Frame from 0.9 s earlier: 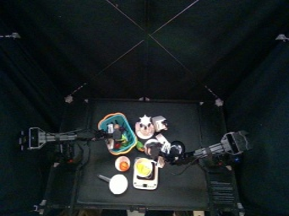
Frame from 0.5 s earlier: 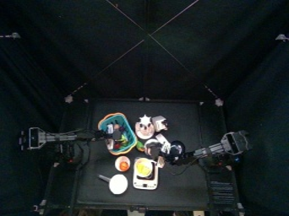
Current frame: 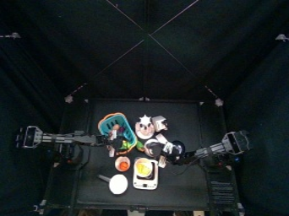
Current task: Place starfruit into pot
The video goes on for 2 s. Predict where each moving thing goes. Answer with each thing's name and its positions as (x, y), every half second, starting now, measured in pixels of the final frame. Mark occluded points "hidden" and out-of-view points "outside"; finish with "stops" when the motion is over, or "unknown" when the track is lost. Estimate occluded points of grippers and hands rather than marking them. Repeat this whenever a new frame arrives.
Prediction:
green starfruit: (126, 145) (138, 159) (145, 165) (144, 169) (144, 170)
robot's left gripper: (127, 147) (137, 160) (145, 166) (144, 170) (146, 168)
robot's right gripper: (157, 152) (160, 153) (173, 153) (176, 156) (177, 155)

